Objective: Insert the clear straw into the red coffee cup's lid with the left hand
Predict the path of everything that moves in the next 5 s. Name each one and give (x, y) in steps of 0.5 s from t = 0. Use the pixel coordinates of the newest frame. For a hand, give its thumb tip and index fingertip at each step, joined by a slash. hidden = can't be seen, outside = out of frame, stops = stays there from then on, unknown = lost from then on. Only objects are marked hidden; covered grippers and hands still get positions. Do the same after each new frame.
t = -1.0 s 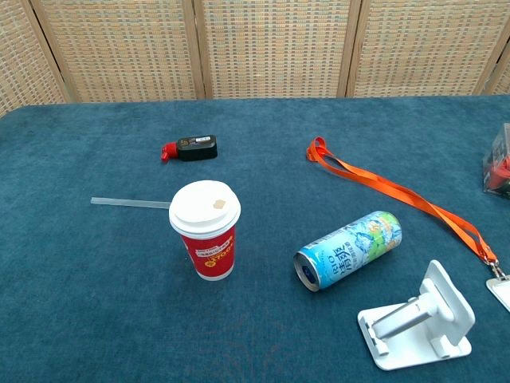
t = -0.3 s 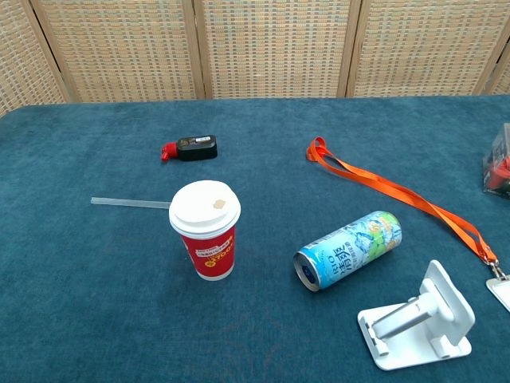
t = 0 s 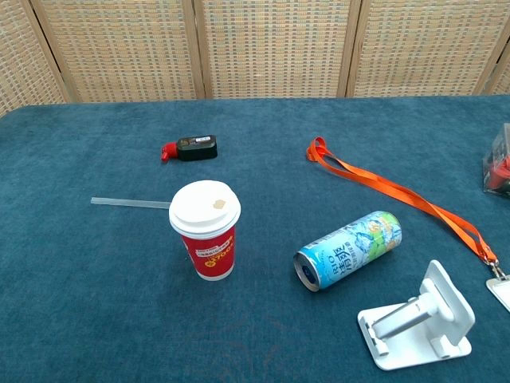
clear plastic straw: (139, 203) (139, 203) (139, 203) (139, 203) (139, 203) (139, 203) (139, 203) (139, 204) (138, 200) (147, 157) (168, 95)
left robot hand: outside (0, 132)/(18, 109) (73, 160)/(91, 142) (102, 182)/(115, 164) (123, 198)/(132, 184) (133, 203)/(139, 192) (137, 206)/(142, 196) (139, 207)/(143, 199) (138, 202)/(141, 197) (142, 160)/(145, 154) (161, 103)/(164, 94)

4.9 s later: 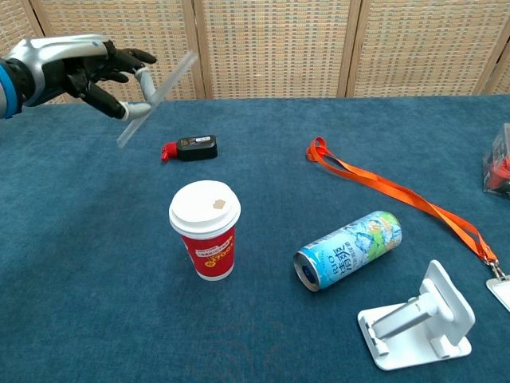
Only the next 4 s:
clear plastic straw: (156, 100) (213, 76) (230, 86) (244, 99) (247, 116) (241, 123) (234, 163) (218, 210) (218, 210)
left robot hand: (149, 108)/(152, 99) (210, 86)/(211, 75) (226, 107)/(224, 94) (238, 126)/(237, 113) (242, 138)/(241, 125) (236, 144)/(235, 131) (230, 171)/(233, 146) (196, 180)/(212, 93) (110, 148)/(127, 39)

